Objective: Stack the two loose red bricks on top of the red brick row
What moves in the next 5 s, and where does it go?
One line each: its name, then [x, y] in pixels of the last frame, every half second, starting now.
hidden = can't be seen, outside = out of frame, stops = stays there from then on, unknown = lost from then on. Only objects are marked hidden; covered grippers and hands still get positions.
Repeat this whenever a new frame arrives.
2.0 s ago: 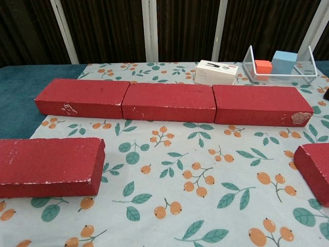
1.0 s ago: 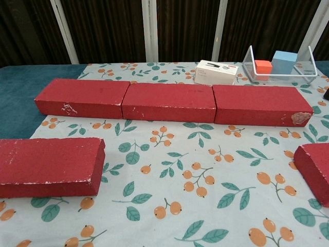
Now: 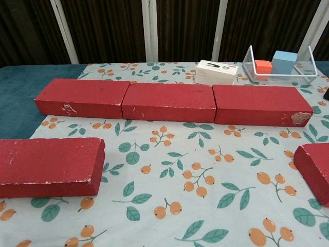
red brick: [320, 172] [320, 172] [320, 172] [319, 169] [319, 169] [319, 168] [316, 123] [296, 82] [259, 72] [241, 73] [233, 78]
robot's right hand: outside outside outside outside outside outside outside [296, 71] [237, 59] [223, 62] [218, 67]

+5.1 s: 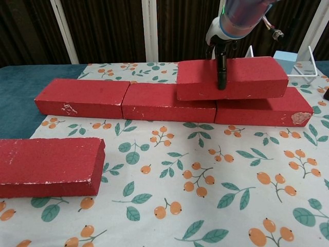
red brick: [231, 79] [227, 82] [227, 84] [222, 85] [217, 86] [213, 86] [212, 88] stops
robot's right hand: [217, 69] [214, 72] [214, 74] [208, 76] [203, 73] [201, 77] [201, 78] [201, 81] [200, 75] [197, 71] [197, 64]

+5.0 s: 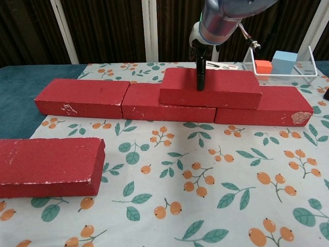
robot's left hand: outside outside outside outside outside outside [26, 137] [33, 151] [34, 154] [39, 156] [42, 156]
robot's right hand: [197, 64] [218, 33] [307, 43] outside outside outside outside outside outside outside outside

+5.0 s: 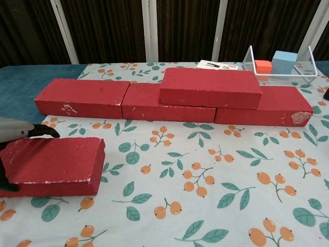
red brick with chipped edges: [45, 167] [47, 165] [47, 160] [51, 134] [69, 76] [84, 62] [94, 70] [101, 74] [108, 78] [114, 81] [116, 82]
robot's left hand: [42, 156] [44, 159] [39, 161] [47, 133] [68, 62] [86, 65] [91, 68] [100, 73] [105, 76] [110, 80] [113, 80]

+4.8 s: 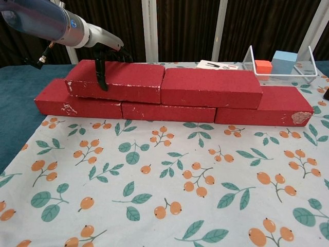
robot's left hand: [113, 80] [114, 81] [113, 82] [114, 84] [116, 82] [116, 79] [116, 77] [118, 78] [118, 76] [120, 77] [118, 58]

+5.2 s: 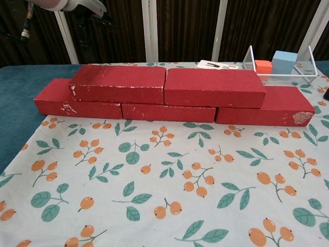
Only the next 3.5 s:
robot's left hand: [102, 44] [60, 60] [53, 73] [60, 82] [65, 83] [55, 79] [2, 55] outside

